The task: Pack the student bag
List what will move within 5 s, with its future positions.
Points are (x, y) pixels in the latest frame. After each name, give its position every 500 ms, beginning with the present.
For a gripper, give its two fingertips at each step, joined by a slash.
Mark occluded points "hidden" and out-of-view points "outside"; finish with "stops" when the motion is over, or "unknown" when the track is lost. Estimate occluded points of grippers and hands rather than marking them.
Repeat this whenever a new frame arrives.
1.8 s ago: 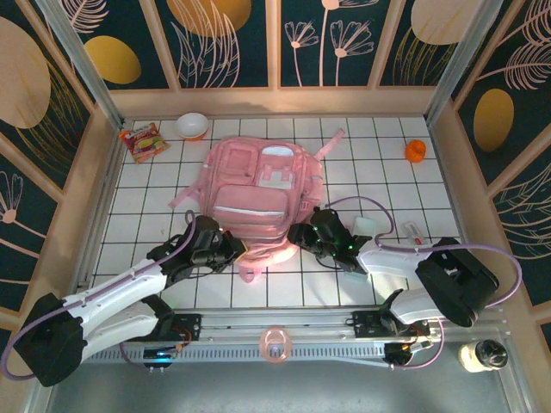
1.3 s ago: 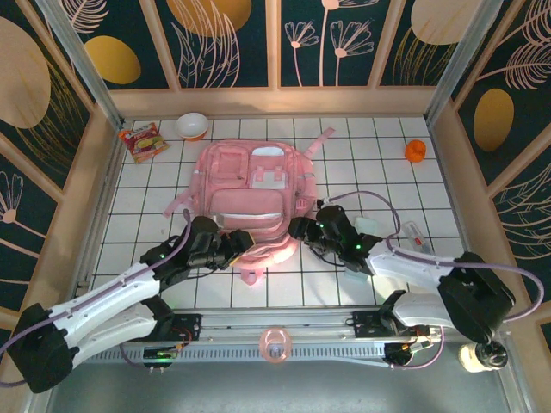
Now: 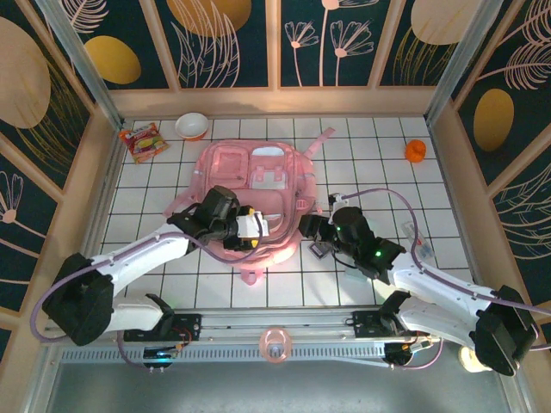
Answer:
robot's left gripper: (254, 218)/(256, 240) (259, 216)/(259, 235) (256, 212)/(256, 213) (244, 206)/(244, 207) (244, 208)/(244, 208) (245, 209)/(245, 209) (245, 209)/(245, 210) (245, 211)/(245, 211) (245, 211)/(246, 212) (245, 209)/(245, 210) (244, 207)/(244, 207)
robot's right gripper: (301, 219)/(314, 221) (301, 219)/(313, 221) (301, 219)/(315, 218) (304, 191)/(317, 181) (289, 195)/(295, 183) (289, 202)/(291, 191) (297, 197)/(300, 184) (292, 201)/(293, 191) (294, 201)/(294, 197) (295, 198)/(295, 198) (293, 197)/(293, 197)

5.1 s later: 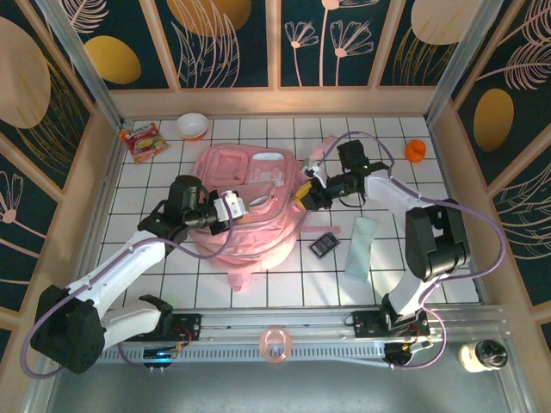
pink backpack: (250, 207) (249, 207) (249, 207) (249, 207) (249, 207) (249, 207) (249, 206) (250, 206) (256, 205) (260, 204) (235, 215)
robot's left gripper: (244, 207)/(244, 208) (244, 208)/(244, 208) (244, 208)/(244, 208) (244, 208)/(245, 208) (245, 208)/(245, 208) (245, 207)/(245, 207) (243, 201)/(244, 201) (244, 201)/(244, 201) (256, 197)/(256, 197) (261, 194)/(261, 194) (251, 202)/(251, 203)
robot's right gripper: (296, 202)/(297, 197) (295, 204)/(297, 195) (293, 208)/(294, 203) (294, 205)/(295, 201) (295, 202)/(295, 202) (294, 201)/(294, 201) (286, 214)/(286, 214) (284, 221)/(285, 220) (282, 218)/(282, 218) (289, 218)/(289, 218) (284, 204)/(284, 204)

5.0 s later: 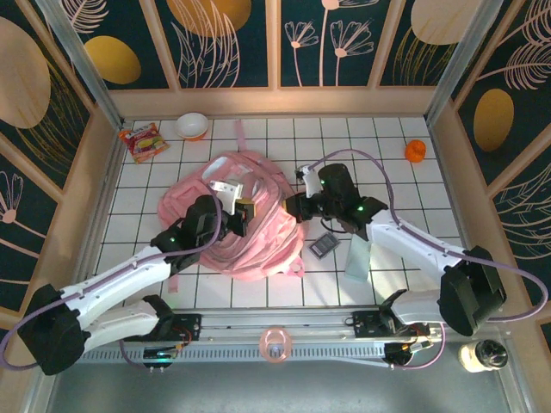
pink backpack: (235, 215) (244, 200) (245, 200) (252, 206) (258, 207) (269, 202) (270, 199) (267, 199) stops
robot's left gripper: (251, 203)/(251, 203) (260, 184)/(260, 184) (262, 190)/(262, 190) (266, 202)/(266, 203) (263, 201)/(263, 201) (247, 172)/(261, 184) (232, 233)/(245, 234) (238, 226)/(252, 229) (242, 228)/(250, 231) stops
robot's right gripper: (284, 204)/(284, 204) (279, 210)/(279, 210) (293, 208)/(303, 209) (285, 210)/(292, 216) (284, 208)/(284, 208) (278, 209)/(278, 209) (271, 208)/(271, 208) (265, 209)/(265, 209) stops

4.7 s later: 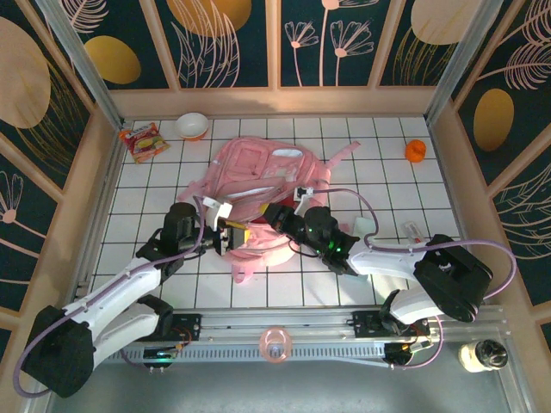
pink backpack: (264, 200) (266, 200) (267, 200) (271, 201) (275, 202) (281, 207) (280, 208) (282, 209) (283, 209) (280, 209) (269, 211)
robot's left gripper: (245, 229)/(249, 231) (243, 227)/(248, 230) (241, 223)/(241, 223) (245, 225)/(245, 225) (241, 221)/(241, 222) (226, 205)/(226, 205) (229, 215)/(229, 215) (225, 207)/(225, 207) (226, 189)/(226, 189) (209, 171)/(227, 175) (217, 170)/(234, 199)
robot's right gripper: (262, 208)/(262, 208) (263, 209)/(263, 209) (272, 206)/(272, 206) (266, 207)/(271, 212) (262, 209)/(263, 210) (284, 184)/(285, 185) (265, 194)/(273, 200) (269, 186)/(270, 187) (278, 176)/(279, 176) (276, 169)/(277, 170) (252, 175)/(252, 175)

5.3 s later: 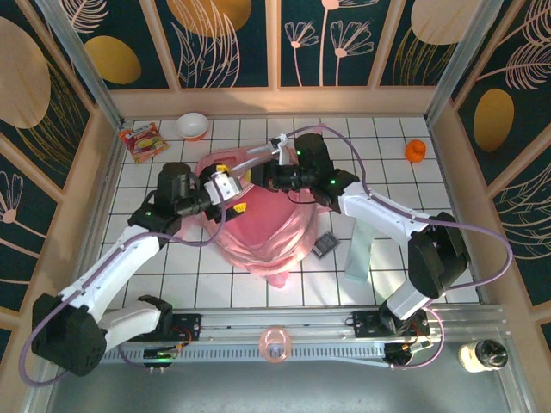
pale blue pencil case: (361, 249) (361, 249) (361, 249) (353, 242) (333, 225) (313, 208) (267, 211) (251, 208) (250, 206) (243, 195) (240, 190)
robot's left gripper: (230, 173)/(243, 202) (232, 176)/(234, 179) stops
robot's right gripper: (245, 178)/(246, 178) (272, 166)/(282, 170) (358, 216)/(384, 234) (348, 239)/(374, 253) (353, 242)/(371, 250) (306, 204)/(320, 211) (262, 206)/(274, 215) (257, 214)/(272, 225) (254, 235)/(264, 240) (236, 204)/(241, 208) (259, 203)/(268, 208)

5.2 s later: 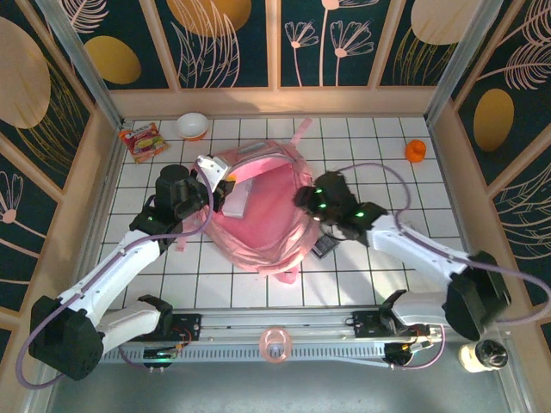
small clear packet with red item: (418, 239) (418, 239) (418, 239) (418, 239) (418, 238) (418, 238) (414, 237) (391, 218) (347, 203) (296, 209) (263, 201)
robot's right gripper: (298, 198)/(310, 205) (416, 218)/(430, 249) (422, 223)/(424, 254) (429, 234)/(414, 258) (432, 238)/(414, 258) (437, 244)/(422, 260) (428, 246)/(421, 255) (410, 223)/(405, 233) (366, 194)/(366, 205) (308, 197)/(313, 206) (276, 187)/(283, 198)

